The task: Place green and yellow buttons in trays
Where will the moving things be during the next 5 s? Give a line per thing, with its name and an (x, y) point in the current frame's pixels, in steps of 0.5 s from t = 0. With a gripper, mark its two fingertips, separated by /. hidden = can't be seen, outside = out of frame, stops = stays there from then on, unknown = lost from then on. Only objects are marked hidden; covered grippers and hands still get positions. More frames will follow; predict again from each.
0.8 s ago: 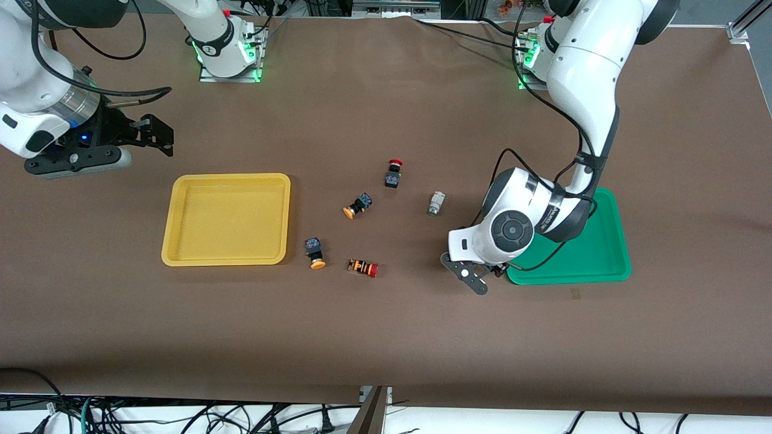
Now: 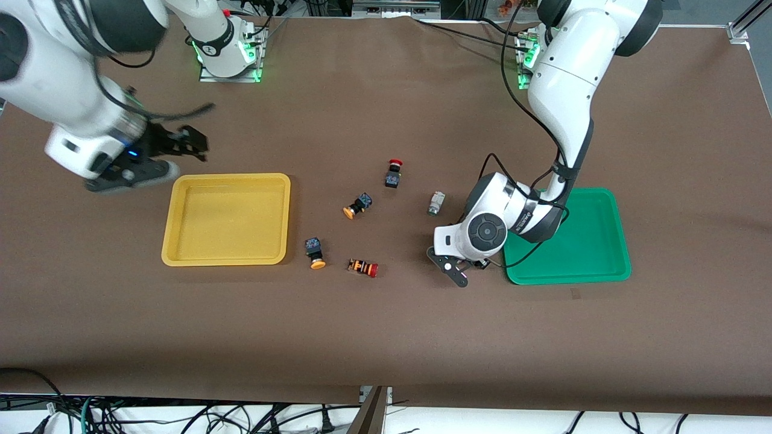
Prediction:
black push button with yellow cap: (315, 253) (315, 253) (315, 253) (315, 253) hidden hidden (229, 236) stops
robot's left gripper: (453, 242)/(469, 257) (474, 238)/(485, 248) (541, 243)/(552, 253) (542, 240)/(552, 250) (541, 240)/(553, 252) (529, 230)/(552, 255) (446, 200)/(476, 215) (415, 195)/(444, 201) (436, 201)/(447, 204) (504, 223)/(514, 229) (526, 229)/(536, 236)
robot's right gripper: (158, 169)/(202, 159) (262, 234)/(295, 224) (291, 255)/(321, 247) (308, 253)/(326, 249) (297, 250)/(310, 247) (230, 242)/(244, 238) (216, 237)/(237, 231) (243, 226)/(275, 224) (313, 197)/(341, 210) (336, 197)/(360, 211) (338, 200)/(361, 214)

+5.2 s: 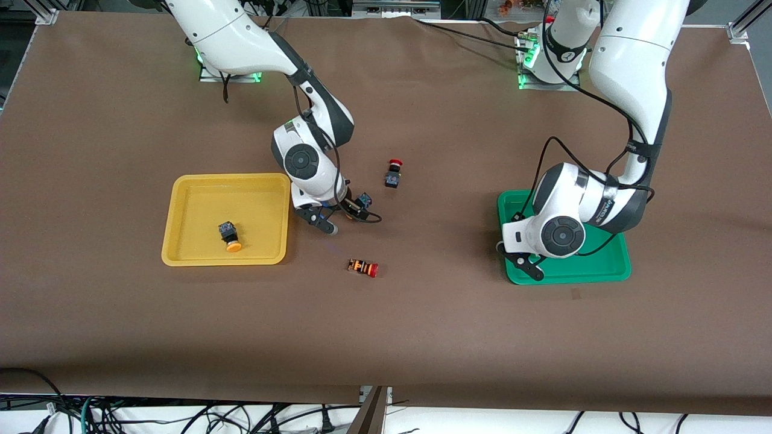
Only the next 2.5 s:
black and blue push button with yellow cap: (357, 206) (349, 205) (310, 208) (271, 213) (264, 218) (257, 222)
robot's left gripper: (526, 229)/(536, 236) (526, 229)/(536, 236) (526, 229)/(535, 236) (525, 228)/(535, 236) (535, 228)/(545, 235) (546, 223)/(564, 236)
robot's right gripper: (339, 202)/(362, 216) (346, 209)/(357, 215) (306, 217)/(319, 220) (245, 228)/(259, 227) (239, 229)/(266, 228) (218, 236)/(253, 235)

